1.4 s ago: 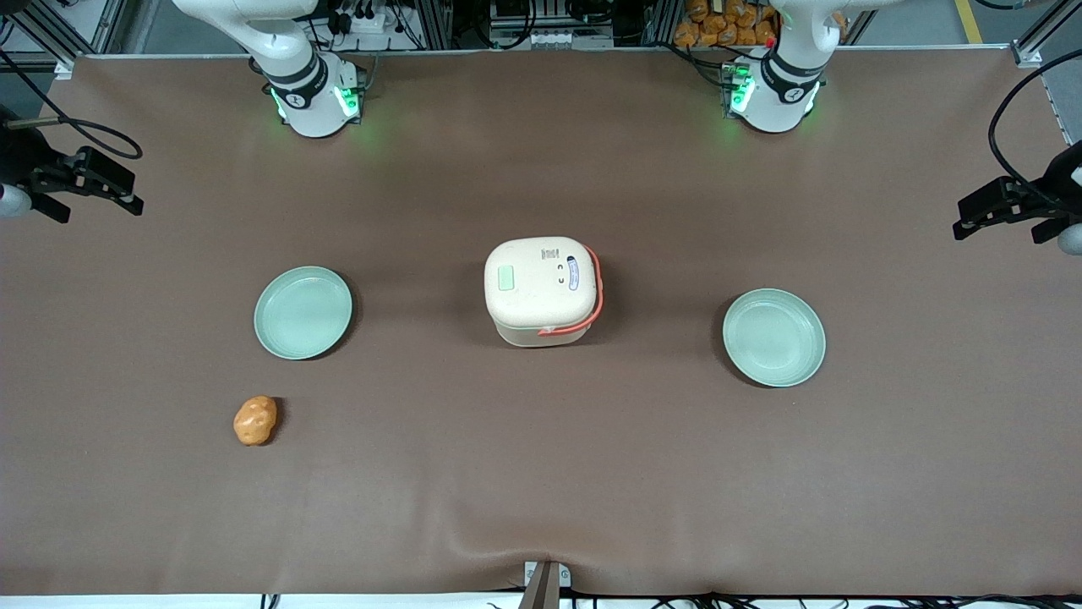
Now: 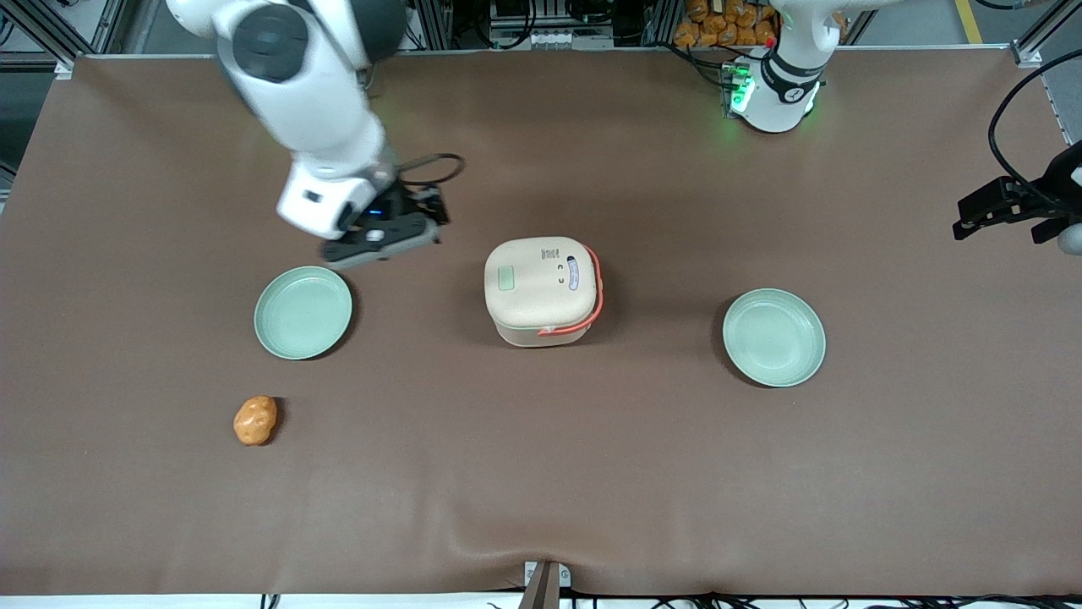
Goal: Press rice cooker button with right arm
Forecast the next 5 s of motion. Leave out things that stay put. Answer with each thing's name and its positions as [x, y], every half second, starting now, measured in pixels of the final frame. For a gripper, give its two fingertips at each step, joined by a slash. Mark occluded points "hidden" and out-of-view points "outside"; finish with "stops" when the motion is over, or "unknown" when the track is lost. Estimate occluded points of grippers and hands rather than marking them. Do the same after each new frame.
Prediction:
white rice cooker lid: [541, 283] [541, 283] [541, 283] [541, 283] [541, 283] [541, 283] [541, 283] [554, 275] [570, 264] [586, 254] [587, 254]
gripper: [386, 255]/[437, 239] [466, 257]/[480, 254] [492, 273]/[499, 272] [503, 271]/[505, 271] [507, 272]/[508, 272] [507, 276]/[507, 276] [508, 278]/[509, 278] [507, 279]/[509, 279] [464, 252]/[492, 250] [307, 222]/[376, 221] [149, 205]/[222, 203]

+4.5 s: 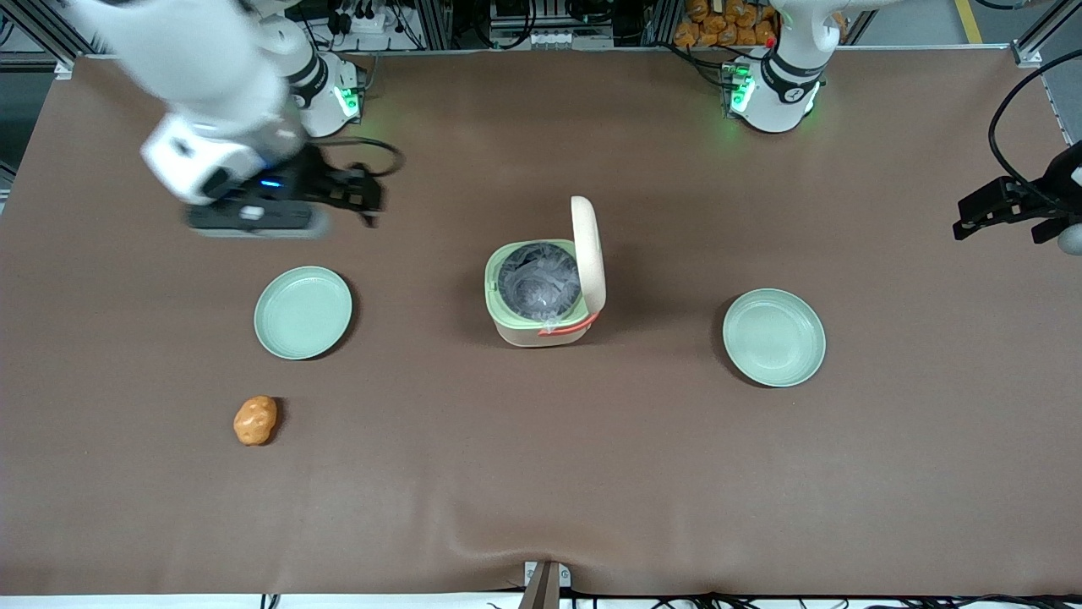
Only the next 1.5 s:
gripper: [301, 221]/[370, 221] [146, 206]/[219, 203] [97, 221]/[166, 216] [109, 210]/[175, 205]

